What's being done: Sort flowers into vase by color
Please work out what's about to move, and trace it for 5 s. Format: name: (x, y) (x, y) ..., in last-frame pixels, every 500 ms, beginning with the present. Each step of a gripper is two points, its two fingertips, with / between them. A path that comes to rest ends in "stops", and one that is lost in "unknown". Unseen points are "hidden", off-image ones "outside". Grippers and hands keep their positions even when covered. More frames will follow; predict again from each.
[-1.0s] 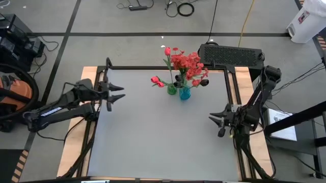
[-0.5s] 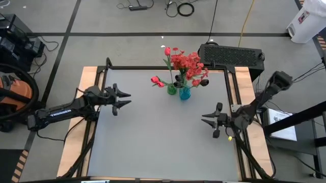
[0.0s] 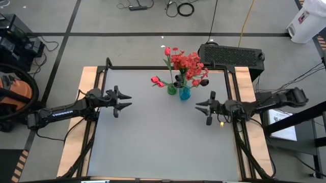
robot's left gripper: (132, 98)/(132, 104) (130, 92)/(131, 98) (127, 89)/(129, 94) stops
robot's right gripper: (195, 108)/(195, 105) (198, 99)/(199, 97) (200, 95)/(202, 93) stops

